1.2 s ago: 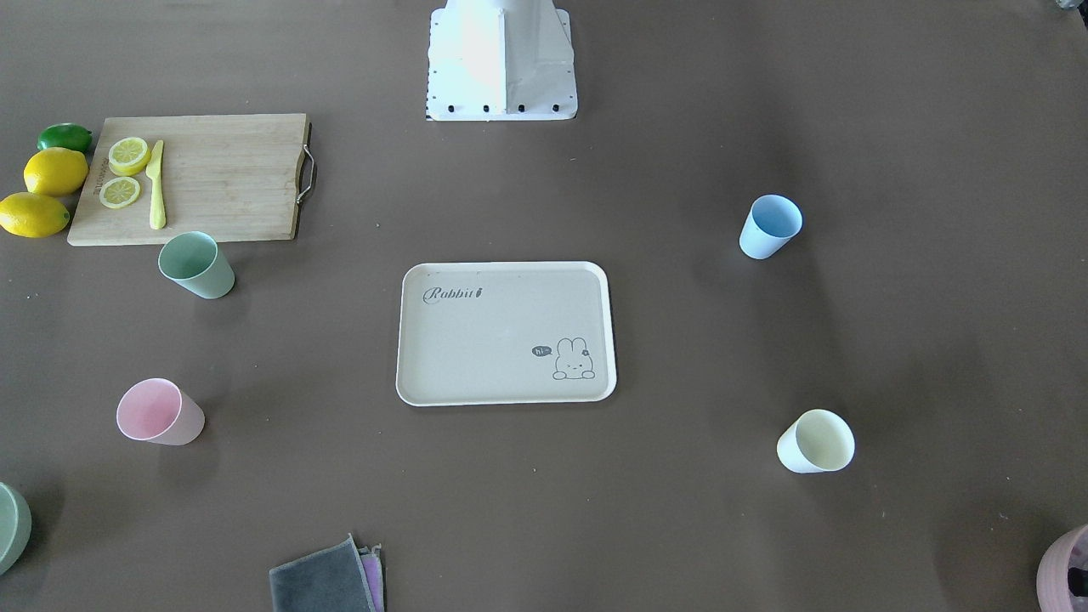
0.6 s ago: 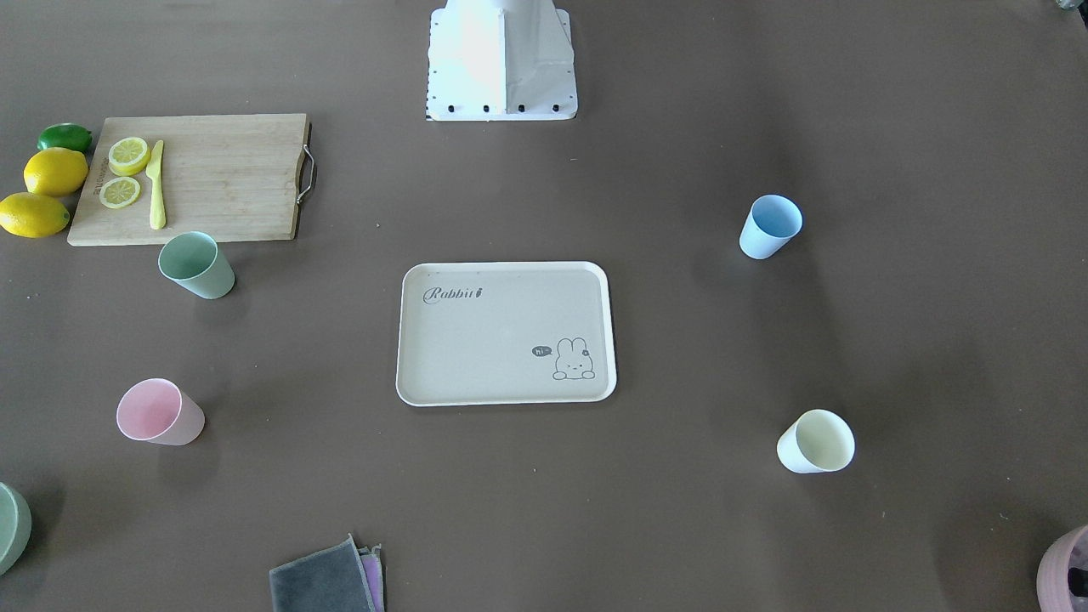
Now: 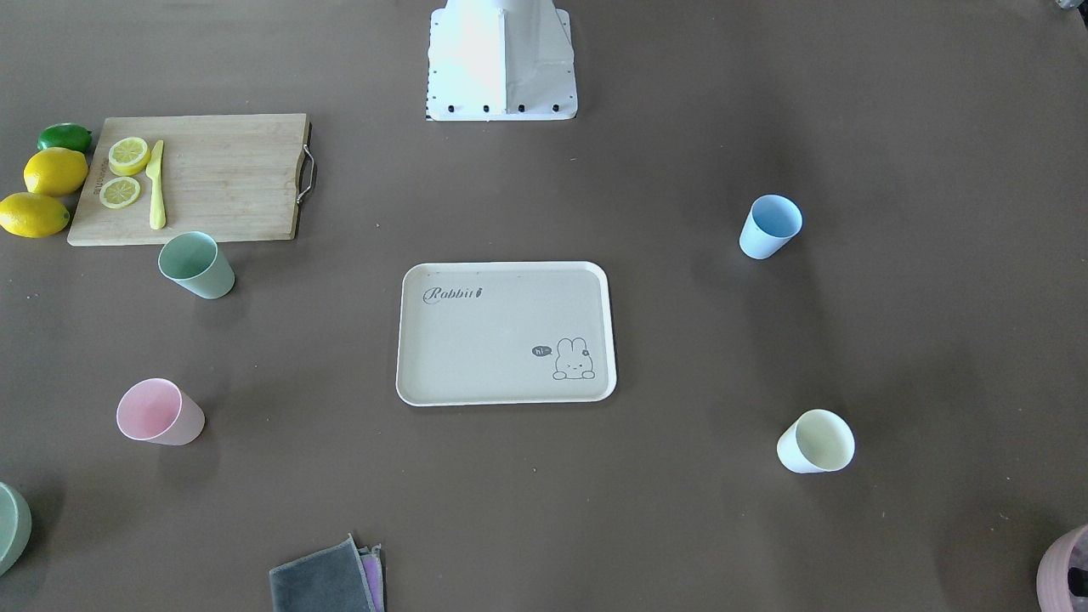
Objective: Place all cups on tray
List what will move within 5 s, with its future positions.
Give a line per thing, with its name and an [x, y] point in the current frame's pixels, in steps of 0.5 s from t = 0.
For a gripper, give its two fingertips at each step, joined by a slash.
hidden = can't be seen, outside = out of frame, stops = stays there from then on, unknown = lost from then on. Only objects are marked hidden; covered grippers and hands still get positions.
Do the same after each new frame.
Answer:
green cup: [196, 265] [196, 265] [196, 265] [196, 265] [196, 265] [196, 265] [196, 265] [200, 261] [205, 255] [254, 257] [324, 258]
robot's left gripper: outside outside outside outside outside/[1062, 191] [1068, 206]/[1013, 202] [1044, 212]/[988, 207] [1042, 213]/[986, 208] [1030, 214]/[975, 211] [947, 213]/[892, 211] [854, 221]/[801, 218]
robot's right gripper: outside outside outside outside outside [92, 235]/[31, 259] [181, 239]/[124, 259] [197, 255]/[155, 268] [185, 262]/[184, 262] [239, 265]/[238, 266] [316, 265]/[314, 265]

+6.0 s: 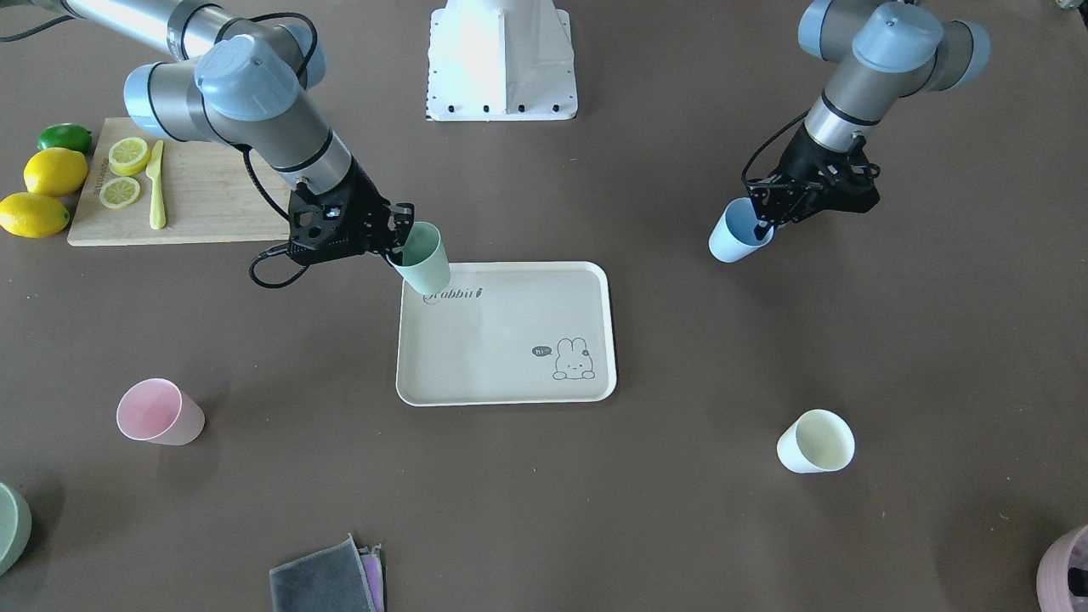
green cup: [418, 257] [426, 263] [433, 270] stops
blue cup: [741, 229] [665, 256] [589, 283] [551, 296] stops
pink cup: [160, 411] [160, 411] [160, 411] [159, 412] [158, 412] [156, 413] [226, 403] [296, 393] [389, 363] [457, 339] [454, 350]
cream cup: [816, 442] [816, 442] [816, 442] [816, 442] [816, 442] [816, 442] [816, 442] [816, 442] [799, 438] [719, 412] [599, 367]
robot's left gripper: [743, 240]/[742, 239] [642, 266]/[640, 266] [580, 294]/[578, 294] [600, 308]/[566, 310] [760, 311]/[688, 313] [911, 355]/[830, 356] [935, 409]/[859, 409] [892, 429]/[829, 431] [844, 429]/[810, 430] [745, 414]/[743, 414] [604, 356]/[602, 356]
robot's right gripper: [404, 262]/[403, 262] [418, 268]/[399, 271] [353, 296]/[289, 302] [193, 378]/[118, 384] [126, 406]/[60, 410] [148, 400]/[91, 402] [166, 402]/[141, 403] [303, 386]/[301, 386] [417, 339]/[416, 339] [435, 335]/[432, 335] [435, 342]/[391, 341]

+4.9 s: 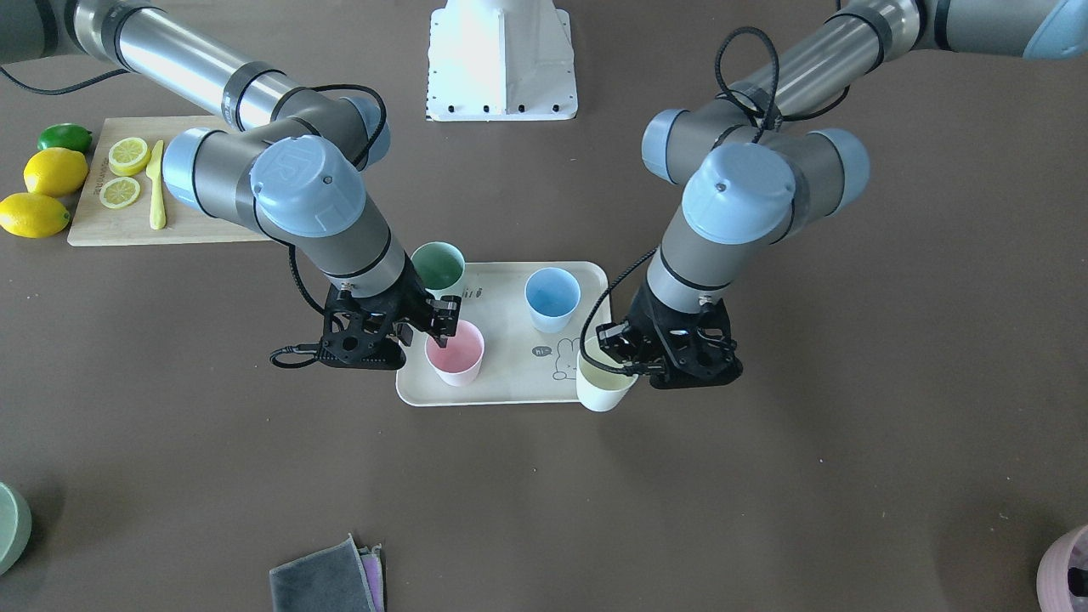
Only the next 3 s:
cream cup: [607, 371] [577, 358] [549, 345] stops
robot's left gripper: [632, 370]/[630, 370] [579, 335]/[575, 335] [717, 345]/[656, 342] [959, 323]/[888, 310] outside/[1048, 253] outside/[1074, 223] outside/[1072, 214]
robot's right gripper: [441, 341]/[409, 340] [377, 342]/[310, 342] [293, 352]/[224, 353] [151, 328]/[77, 336] [39, 289]/outside outside outside

